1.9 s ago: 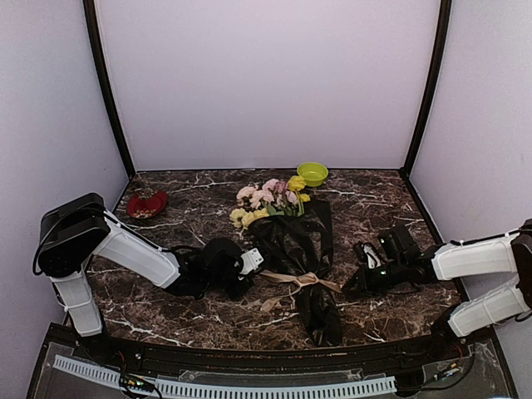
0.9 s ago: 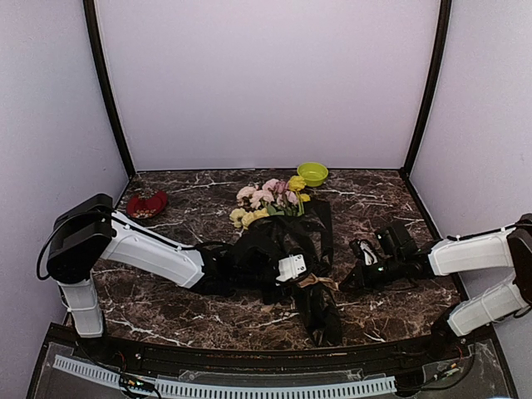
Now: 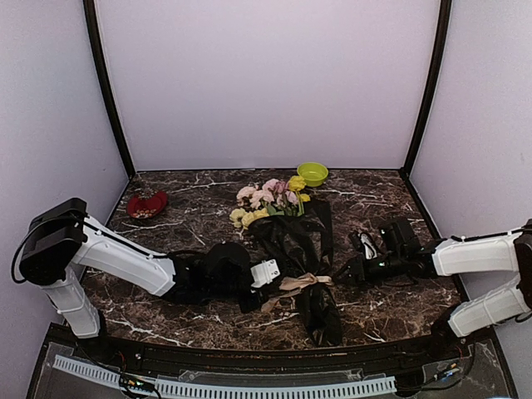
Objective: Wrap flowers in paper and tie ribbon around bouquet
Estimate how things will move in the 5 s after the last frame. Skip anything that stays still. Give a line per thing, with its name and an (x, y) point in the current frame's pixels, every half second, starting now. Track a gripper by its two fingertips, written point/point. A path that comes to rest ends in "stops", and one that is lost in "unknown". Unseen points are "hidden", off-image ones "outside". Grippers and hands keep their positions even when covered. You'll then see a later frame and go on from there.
beige satin ribbon: (296, 285) (289, 283) (288, 284) (288, 284) (290, 286) (293, 289) (293, 289) (289, 289) (286, 291) stops
robot's left gripper: (278, 289)/(278, 289) (272, 312)/(272, 312) (270, 318)/(270, 318) (269, 320)/(269, 320) (267, 314)/(271, 323) (308, 260)/(314, 276) (297, 271)/(302, 290) (264, 272)/(268, 306) (205, 266)/(219, 299) (286, 256)/(294, 271) (313, 270)/(316, 280)
robot's right gripper: (334, 279)/(341, 281) (323, 274)/(331, 277) (318, 276)/(326, 279) (319, 274)/(321, 275) (320, 274)/(323, 276) (318, 276)/(323, 279) (318, 276)/(318, 276) stops

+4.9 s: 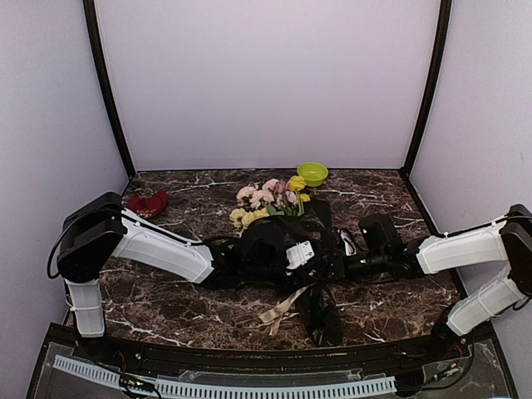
robot's left gripper: (312, 267)/(317, 280) (310, 277)/(312, 283) (302, 283)/(304, 288) (301, 288)/(301, 288) (300, 287)/(301, 291) (270, 257)/(278, 283) (243, 263)/(255, 288) (253, 281)/(253, 281) (239, 280)/(239, 280) (234, 279)/(237, 282) (247, 272)/(257, 290)
robot's right gripper: (314, 277)/(314, 277) (315, 277)/(315, 277) (316, 276)/(316, 276) (321, 272)/(321, 272) (327, 272)/(327, 272) (325, 273)/(325, 273) (325, 273)/(325, 273) (325, 273)/(325, 273) (331, 282)/(331, 282) (333, 285)/(333, 285) (325, 281)/(325, 281)

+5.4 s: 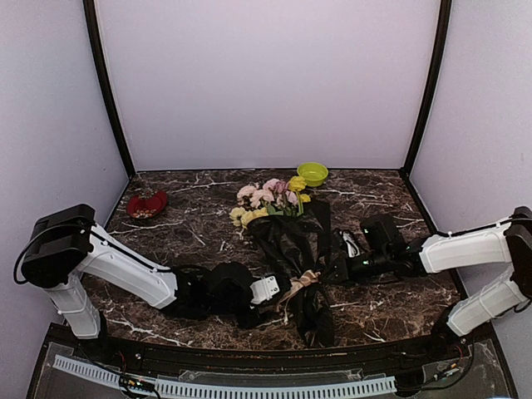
beige satin ribbon: (295, 288) (295, 288) (289, 288) (286, 288) stops
robot's left gripper: (270, 293)/(278, 314) (275, 303)/(275, 303) (266, 311)/(266, 311) (265, 310)/(268, 316) (283, 319)/(287, 333) (285, 317)/(292, 334) (284, 315)/(286, 320) (272, 323)/(272, 323) (273, 336)/(273, 336) (271, 336)/(271, 336) (259, 321)/(268, 346)
robot's right gripper: (319, 279)/(319, 279) (318, 276)/(318, 276) (315, 270)/(315, 270) (313, 267)/(313, 267) (312, 265)/(312, 265) (311, 265)/(311, 265) (310, 266)/(310, 266) (309, 265)/(309, 265) (308, 262)/(308, 262) (310, 270)/(310, 270) (312, 265)/(312, 265)

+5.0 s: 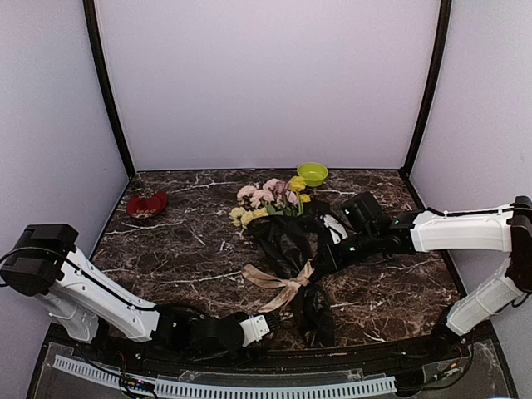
beige satin ribbon: (283, 285) (287, 291) stops
robot's left gripper: (260, 324)/(269, 347) (281, 274)/(291, 289) (298, 268)/(307, 278) (300, 275)/(304, 280) (302, 281)/(302, 281) (300, 283)/(300, 283) (298, 272)/(309, 288) (276, 259)/(289, 274) (227, 269)/(249, 282) (230, 268)/(252, 277) (242, 271)/(258, 278)
robot's right gripper: (312, 265)/(312, 265) (311, 261)/(311, 261) (310, 260)/(310, 260) (311, 253)/(311, 253) (315, 253)/(315, 253) (321, 261)/(321, 261) (320, 265)/(325, 264) (328, 250)/(339, 249) (321, 260)/(333, 258) (314, 262)/(326, 261) (311, 262)/(321, 262)

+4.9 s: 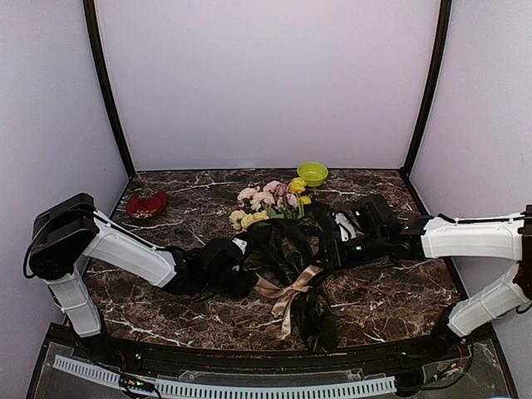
robot's left gripper: (241, 272)/(257, 279) (253, 273)/(255, 274) (259, 262)/(259, 262) (257, 254)/(257, 254) (254, 265)/(254, 265) (253, 265)/(253, 265) (249, 263)/(258, 268) (252, 262)/(264, 274) (276, 282)/(282, 294) (278, 285)/(279, 287) (271, 292)/(271, 292)
robot's right gripper: (312, 262)/(321, 261) (314, 265)/(317, 265) (323, 277)/(323, 277) (332, 294)/(332, 294) (334, 298)/(334, 298) (335, 300)/(335, 300) (332, 292)/(340, 290) (338, 274)/(348, 273) stops

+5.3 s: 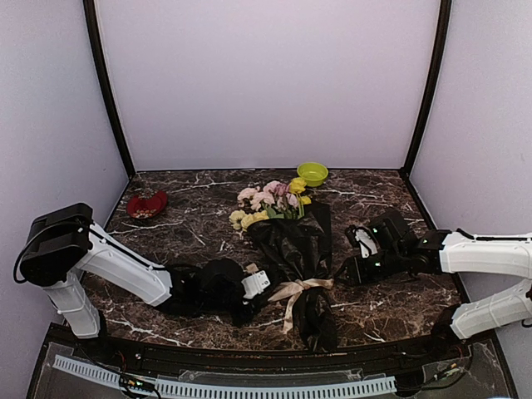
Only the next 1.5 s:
robot's left gripper: (268, 303)/(268, 303) (258, 294)/(268, 313) (171, 235)/(197, 239) (113, 235)/(141, 228)
robot's right gripper: (336, 277)/(346, 276) (342, 269)/(353, 268) (397, 225)/(414, 232) (412, 220)/(431, 233)

